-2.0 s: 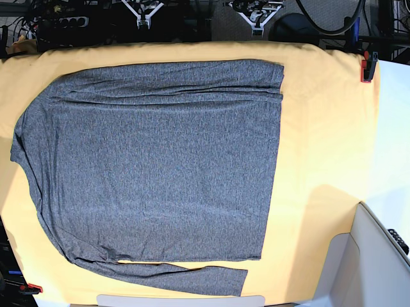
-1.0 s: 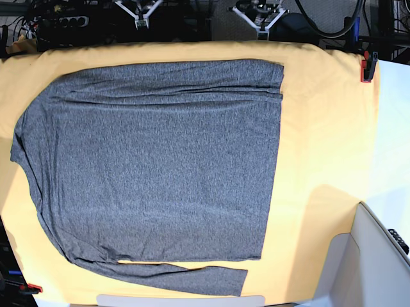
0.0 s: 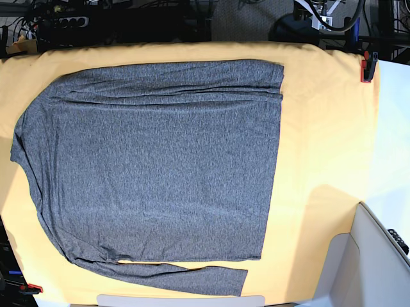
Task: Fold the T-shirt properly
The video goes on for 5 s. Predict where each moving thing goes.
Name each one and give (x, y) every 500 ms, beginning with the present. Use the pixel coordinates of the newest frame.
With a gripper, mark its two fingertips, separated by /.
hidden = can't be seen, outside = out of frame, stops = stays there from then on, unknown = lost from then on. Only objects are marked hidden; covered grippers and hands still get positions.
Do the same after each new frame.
grey long-sleeved T-shirt: (156, 169) (156, 169) (156, 169) (156, 169) (156, 169) (156, 169) (156, 169) (156, 169) (156, 169) (156, 172) (153, 187)
robot's left gripper: (291, 14)/(290, 14) (284, 35)/(276, 31) (283, 55)/(273, 46) (278, 66)/(267, 59) (287, 75)/(275, 68) (290, 69)/(280, 66) (285, 72)/(276, 70) (270, 63)/(268, 63) (271, 71)/(270, 71) (266, 82)/(265, 82) (271, 114)/(270, 113)
robot's right gripper: (108, 3)/(108, 3) (117, 27)/(110, 26) (114, 62)/(105, 58) (71, 80)/(66, 72) (82, 80)/(80, 72) (82, 80)/(80, 75) (88, 83)/(87, 80) (88, 81)/(87, 78) (87, 76)/(87, 75) (90, 96)/(89, 95) (74, 130)/(73, 129)

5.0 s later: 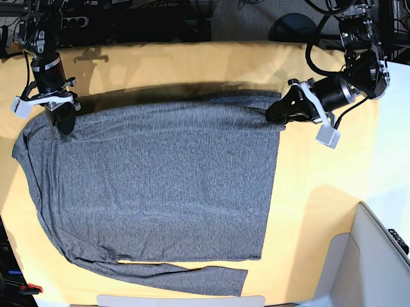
robot's left gripper: (271, 114)/(270, 113) (274, 118)/(273, 118) (280, 117)/(279, 116) (282, 125)/(281, 125) (275, 106)/(268, 104) (295, 104)/(288, 103) (291, 106)/(284, 103) (292, 104)/(284, 101) (292, 103)/(284, 101) (287, 97)/(280, 96) (282, 98)/(274, 97)
robot's right gripper: (74, 130)/(73, 129) (72, 127)/(71, 126) (89, 120)/(88, 119) (92, 123)/(92, 122) (97, 132)/(86, 118) (52, 132)/(45, 116) (29, 124)/(27, 105) (32, 140)/(32, 120) (42, 147)/(40, 130) (50, 133)/(50, 132) (53, 133)/(52, 131)

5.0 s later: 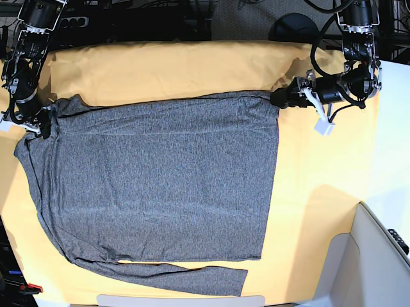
grey long-sleeved T-shirt: (152, 185) (152, 185) (152, 185) (152, 185) (152, 185) (152, 185) (152, 185) (153, 185) (153, 184) (154, 182) (155, 176)
robot's left gripper: (282, 98)/(274, 97) (278, 101)/(269, 100) (271, 104)/(263, 105) (276, 103)/(268, 104) (279, 101)/(269, 101) (292, 103)/(283, 103) (282, 101)/(273, 101) (266, 99)/(258, 99) (263, 98)/(262, 98) (262, 89)/(261, 89) (284, 88)/(283, 88)
robot's right gripper: (53, 133)/(52, 131) (53, 133)/(52, 131) (53, 132)/(53, 131) (53, 132)/(53, 131) (53, 132)/(53, 131) (53, 132)/(53, 131) (53, 132)/(53, 131) (53, 132)/(53, 131) (53, 132)/(53, 130) (55, 118)/(55, 117) (47, 107)/(47, 106)

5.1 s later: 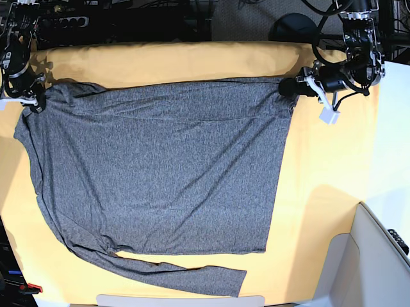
grey long-sleeved T-shirt: (155, 175) (151, 175) (152, 191) (159, 204) (160, 203) (162, 198) (160, 201) (158, 205) (155, 205) (154, 203) (152, 203)
robot's left gripper: (284, 89)/(283, 89) (282, 114)/(281, 113) (279, 153)/(278, 153) (293, 167)/(292, 168) (303, 165)/(302, 166) (299, 157)/(298, 157) (283, 173)/(282, 173) (283, 157)/(282, 157) (297, 157)/(288, 158) (295, 154)/(287, 156) (294, 149)/(286, 151)
robot's right gripper: (44, 105)/(44, 104) (44, 116)/(43, 115) (55, 159)/(55, 158) (46, 175)/(45, 174) (51, 168)/(50, 167) (48, 175)/(47, 174) (60, 174)/(59, 172) (59, 170)/(58, 169) (57, 177)/(48, 165) (43, 178)/(36, 164) (36, 157)/(30, 143)

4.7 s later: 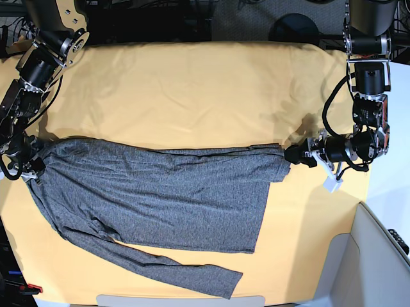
grey long-sleeved T-shirt: (154, 203) (152, 202) (151, 202) (152, 202) (152, 202) (152, 202) (153, 200) (156, 185) (158, 162) (159, 145) (160, 142)
robot's left gripper: (294, 154)/(286, 156) (294, 150)/(285, 152) (290, 150)/(282, 152) (290, 144)/(282, 145) (282, 144)/(273, 147) (271, 153)/(263, 158) (271, 154)/(270, 154) (296, 119)/(295, 119) (310, 82)/(309, 82) (309, 75)/(308, 75) (306, 70)/(305, 70)
robot's right gripper: (44, 173)/(37, 159) (22, 141)/(19, 125) (36, 150)/(34, 134) (39, 155)/(38, 146) (46, 155)/(44, 150) (46, 151)/(46, 150) (47, 148)/(46, 147) (41, 125)/(41, 124) (35, 91)/(35, 90) (36, 84)/(36, 83) (39, 82)/(38, 81)

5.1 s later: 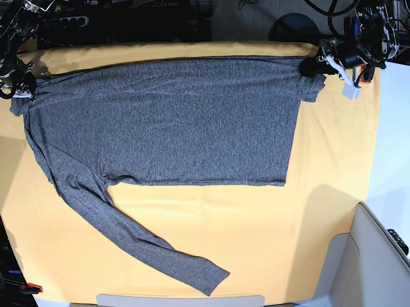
robot's left gripper: (305, 66)/(304, 66) (305, 65)/(304, 65) (305, 65)/(304, 65) (306, 66)/(302, 66) (323, 68)/(318, 69) (325, 69)/(319, 70) (338, 97)/(330, 94) (333, 152)/(326, 149) (308, 160)/(301, 161) (300, 175)/(291, 177) (283, 176)/(274, 177)
robot's right gripper: (38, 81)/(38, 80) (39, 76)/(38, 75) (40, 72)/(39, 71) (46, 75)/(41, 66) (45, 68)/(39, 59) (51, 2)/outside outside outside (56, 178)/(42, 175) (76, 184)/(63, 180) (76, 180)/(62, 176)

